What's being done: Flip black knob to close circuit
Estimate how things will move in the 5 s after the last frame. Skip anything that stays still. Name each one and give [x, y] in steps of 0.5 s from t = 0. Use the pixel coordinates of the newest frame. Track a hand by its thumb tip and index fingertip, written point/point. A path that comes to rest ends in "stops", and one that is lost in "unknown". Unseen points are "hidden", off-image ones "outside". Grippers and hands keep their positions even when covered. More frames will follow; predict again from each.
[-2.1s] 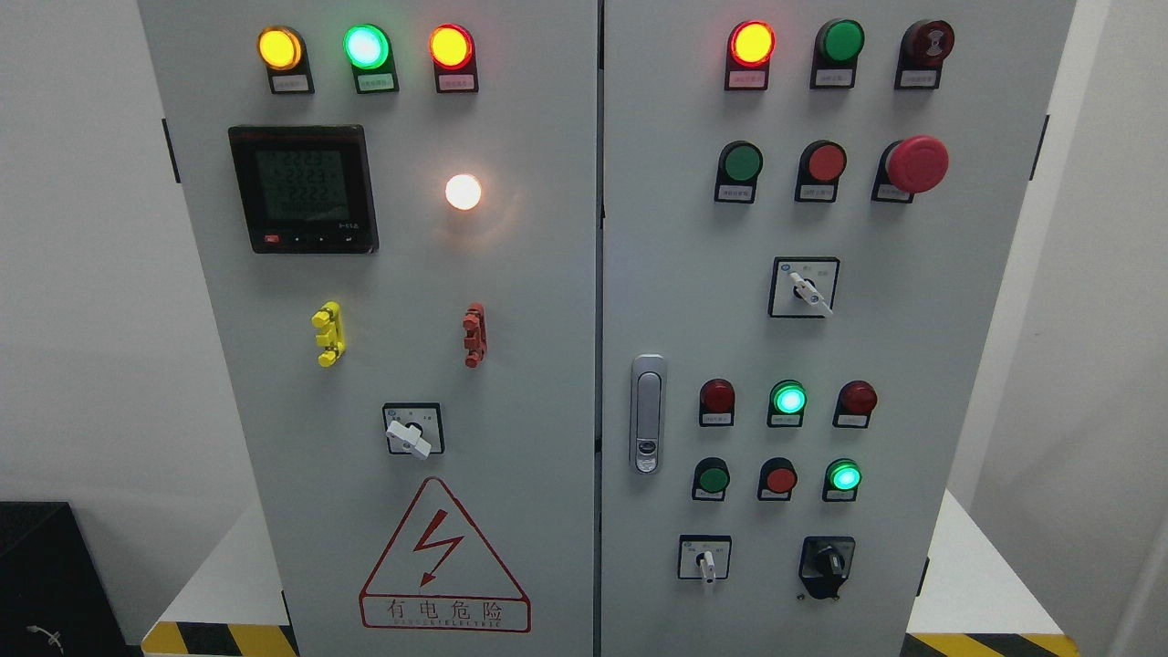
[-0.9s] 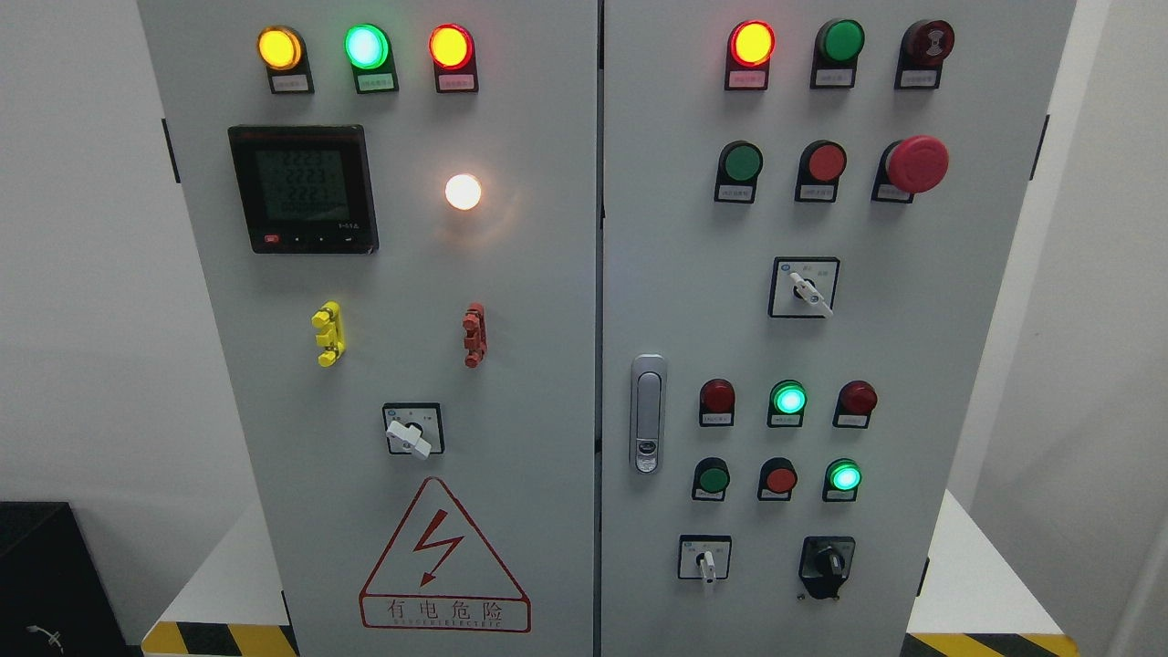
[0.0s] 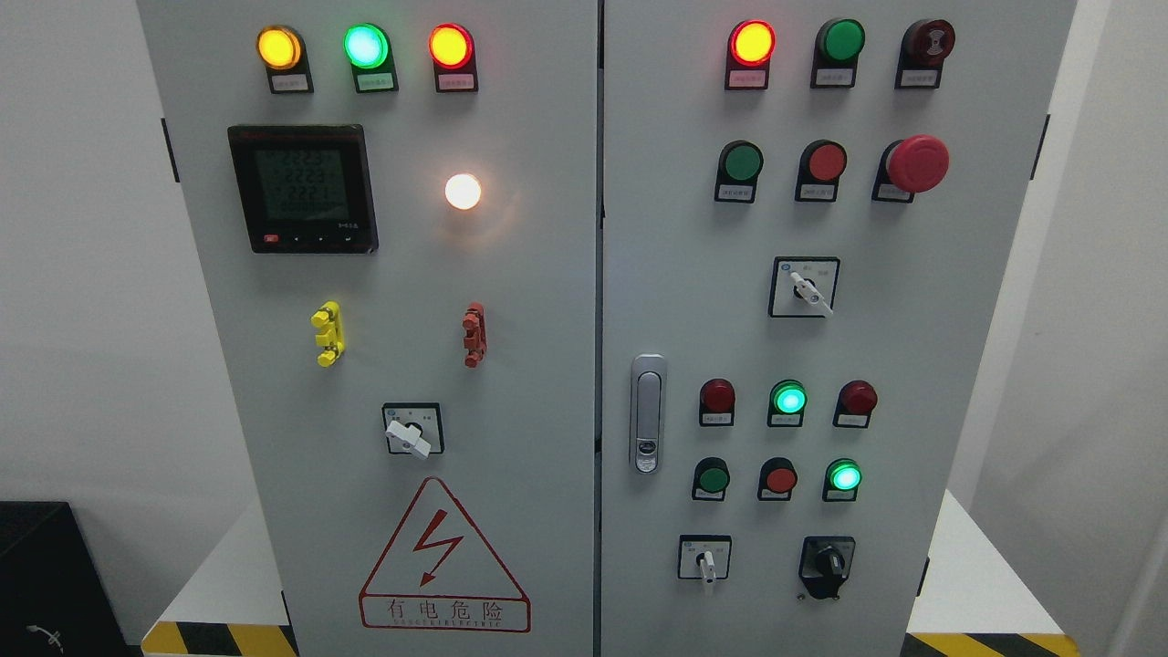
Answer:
right robot hand: outside outside outside outside outside outside outside outside [798, 629]/[861, 650] [799, 601]/[861, 633] [803, 589]/[866, 625]

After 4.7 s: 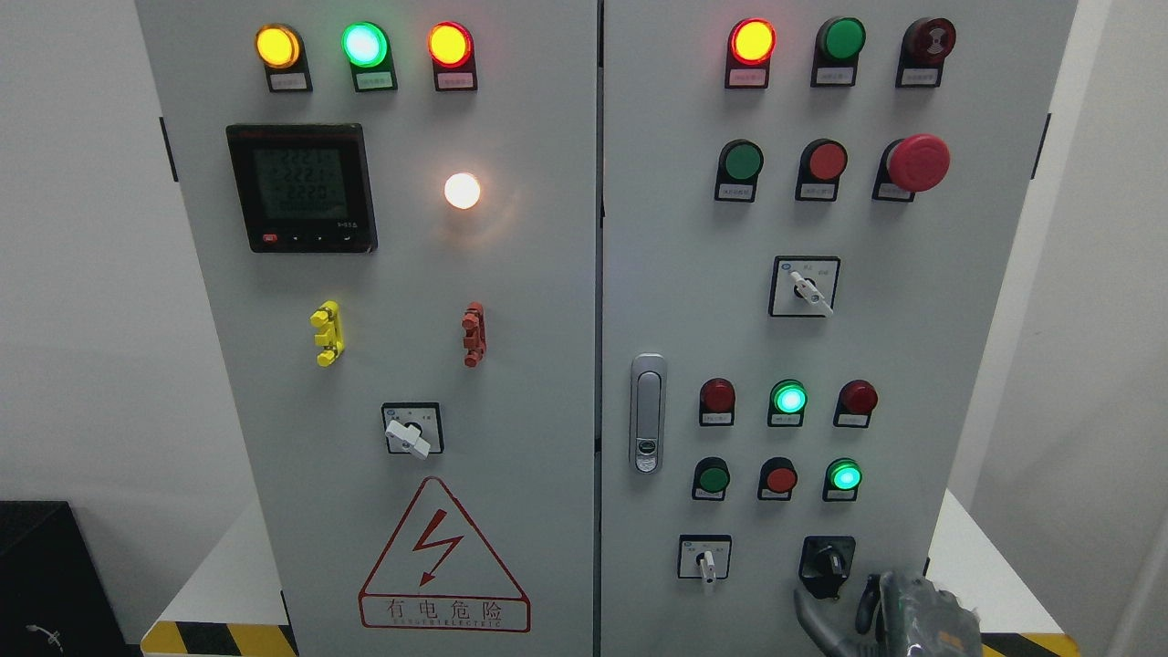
right robot hand: [799, 589]/[861, 626] [805, 589]/[870, 624] [811, 588]/[878, 621] [819, 588]/[886, 622] [827, 590]/[894, 624] [835, 591]/[900, 623] [840, 589]/[904, 620] [841, 588]/[907, 619] [839, 589]/[904, 622] [824, 588]/[888, 623] [812, 588]/[874, 624]

